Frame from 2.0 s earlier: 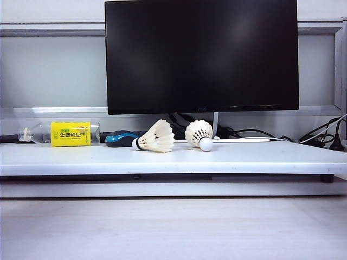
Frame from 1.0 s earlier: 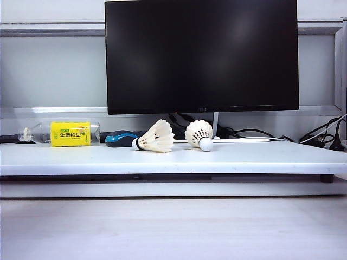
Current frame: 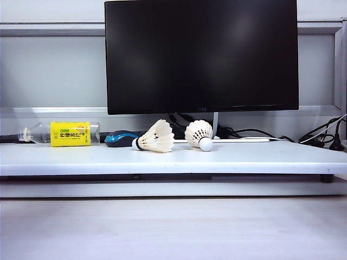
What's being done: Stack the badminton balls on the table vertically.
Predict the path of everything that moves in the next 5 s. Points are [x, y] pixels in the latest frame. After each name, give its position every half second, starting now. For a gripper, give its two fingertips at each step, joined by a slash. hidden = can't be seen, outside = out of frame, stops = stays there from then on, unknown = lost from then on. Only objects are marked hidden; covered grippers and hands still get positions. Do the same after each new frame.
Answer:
robot's left gripper: outside outside outside outside [17, 31]/[31, 18] [32, 76]/[47, 67] [39, 79]/[54, 69] [42, 78]/[56, 67] [39, 83]/[54, 72] [34, 95]/[49, 83] [32, 101]/[47, 89]
robot's right gripper: outside outside outside outside/[299, 11] [260, 28]/[268, 37] [208, 37]/[215, 44] [166, 67]/[175, 73] [143, 86]/[150, 88] [129, 108]/[140, 109] [120, 118]/[131, 119] [126, 139]/[137, 137]

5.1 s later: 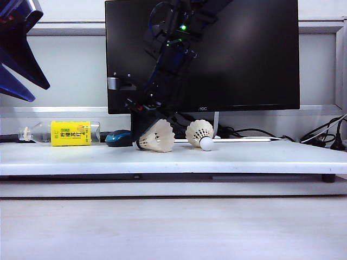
white feather shuttlecock: [156, 138] [156, 137] [157, 137] [157, 124] [156, 88] [150, 127] [121, 137] stops
white feather shuttlecock: [200, 135] [200, 135] [200, 135] [200, 135] [199, 135] [198, 130] [190, 135] stops
robot's left gripper: [32, 101]/[47, 89] [31, 101]/[47, 89] [31, 101]/[46, 89] [31, 101]/[46, 89] [33, 99]/[48, 88] [34, 98]/[49, 86] [43, 88]/[57, 78] [45, 88]/[59, 78] [45, 88]/[59, 78] [59, 77]/[70, 65] [118, 69]/[123, 76]
robot's right gripper: [127, 140]/[138, 138] [128, 145]/[138, 142] [130, 149]/[138, 146] [126, 138]/[134, 136] [136, 68]/[145, 71] [170, 15]/[180, 20] [162, 75]/[172, 82] [184, 108]/[195, 111] [191, 134]/[203, 137] [194, 136]/[205, 138] [206, 98]/[218, 101]

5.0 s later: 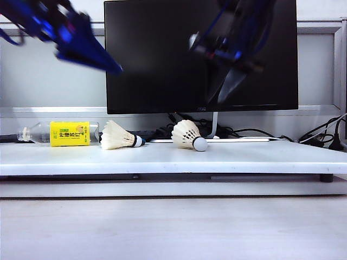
white feather shuttlecock: [189, 136] [189, 136] [189, 136] [189, 136] [189, 136] [192, 137] [199, 137] [216, 136] [244, 138] [217, 135] [184, 134]
robot's left gripper: [116, 65]/[121, 71] [99, 95]/[113, 97] [92, 102]/[108, 103] [87, 109]/[103, 110] [87, 109]/[103, 110] [86, 110]/[102, 111] [86, 110]/[102, 112] [86, 110]/[102, 112] [83, 115]/[98, 117] [79, 119]/[95, 121] [73, 125]/[89, 128]
robot's right gripper: [205, 102]/[216, 105] [202, 109]/[214, 113] [190, 120]/[202, 124] [189, 136]/[202, 138] [190, 147]/[203, 148] [194, 150]/[203, 149] [220, 154]/[224, 149] [216, 150]/[227, 151] [222, 149]/[235, 156] [206, 136]/[219, 146] [201, 118]/[219, 119]

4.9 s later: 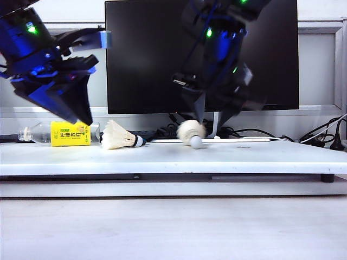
white feather shuttlecock: [191, 134] [167, 136] [157, 139] stops
robot's left gripper: [75, 123]/[91, 125] [72, 126]/[88, 129] [72, 126]/[88, 129] [72, 127]/[88, 129] [72, 127]/[88, 129] [72, 126]/[88, 129] [71, 127]/[88, 128] [67, 131]/[84, 132] [57, 136]/[74, 139] stops
robot's right gripper: [200, 125]/[217, 131] [212, 139]/[216, 128] [189, 142]/[196, 135] [178, 140]/[194, 140] [141, 108]/[159, 121] [163, 116]/[175, 126] [167, 116]/[172, 126] [179, 122]/[186, 134] [171, 135]/[178, 147] [174, 139]/[181, 151] [171, 140]/[178, 153]

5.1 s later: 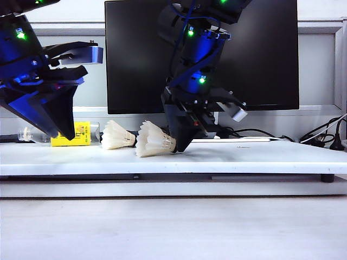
white feather shuttlecock: [158, 141] [157, 141] [166, 139] [215, 113] [233, 107] [228, 115] [226, 125] [225, 128] [224, 131] stops
robot's left gripper: [56, 137]/[73, 140] [56, 137]/[73, 140] [56, 137]/[72, 140] [53, 136]/[70, 140] [57, 134]/[73, 137] [59, 131]/[76, 134] [68, 123]/[85, 125] [69, 122]/[86, 124] [69, 122]/[86, 124] [69, 121]/[86, 124] [74, 116]/[91, 119]
robot's right gripper: [171, 141]/[178, 153] [169, 147]/[174, 156] [176, 142]/[183, 150] [211, 104]/[222, 107] [229, 104]/[240, 104] [223, 98]/[233, 99] [217, 114]/[227, 115] [217, 118]/[227, 118] [215, 120]/[227, 120] [212, 126]/[227, 126] [208, 111]/[231, 111]

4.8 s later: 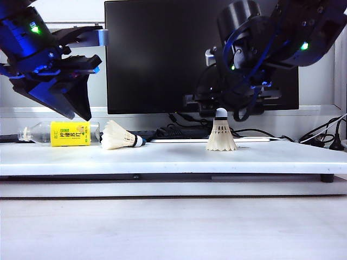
robot's left gripper: [73, 117]/[90, 120] [79, 111]/[95, 113] [78, 110]/[92, 113] [109, 79]/[126, 80] [129, 115]/[142, 116] [130, 121]/[140, 128] [133, 133]/[142, 142] [132, 130]/[141, 140] [130, 139]/[139, 150] [132, 136]/[143, 146] [138, 140]/[150, 149]
robot's right gripper: [209, 115]/[230, 115] [212, 69]/[236, 70] [200, 24]/[220, 41] [202, 36]/[222, 58] [212, 39]/[231, 62] [209, 36]/[227, 57] [204, 31]/[222, 50] stops

